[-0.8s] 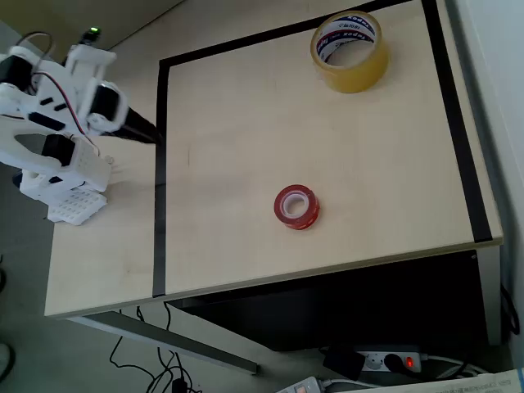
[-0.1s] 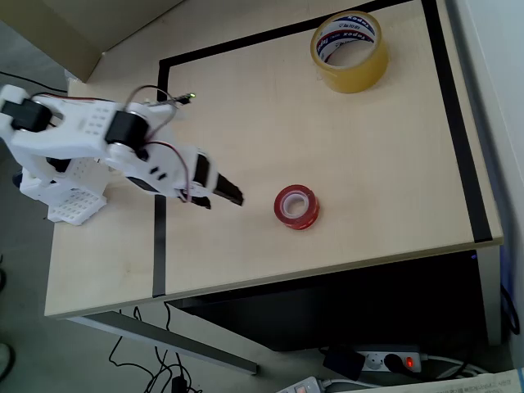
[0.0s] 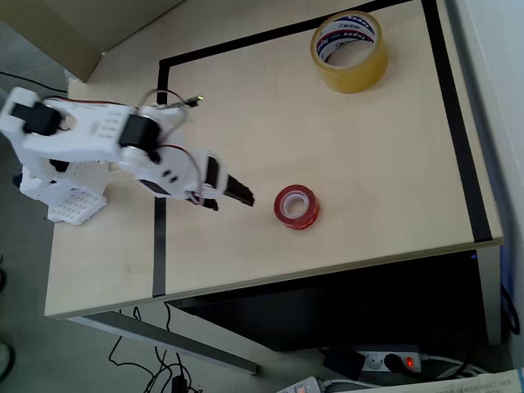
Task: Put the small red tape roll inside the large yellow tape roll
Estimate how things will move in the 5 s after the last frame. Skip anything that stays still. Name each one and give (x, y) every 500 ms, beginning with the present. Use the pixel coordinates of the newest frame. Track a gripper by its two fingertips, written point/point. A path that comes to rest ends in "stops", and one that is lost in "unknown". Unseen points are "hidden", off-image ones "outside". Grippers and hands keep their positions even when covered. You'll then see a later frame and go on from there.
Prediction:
small red tape roll: (296, 207) (305, 205) (302, 202) (296, 187) (288, 124) (295, 29) (324, 33) (349, 42) (353, 61) stops
gripper: (221, 208)/(251, 206) (250, 212)/(282, 208) (261, 202)/(293, 195) (269, 210)/(276, 208) (273, 128)/(278, 123) (298, 53)/(301, 46) (319, 42)/(322, 35) (325, 44)/(331, 27) (285, 84)/(286, 82) (185, 58)/(185, 58) (172, 124)/(172, 124)

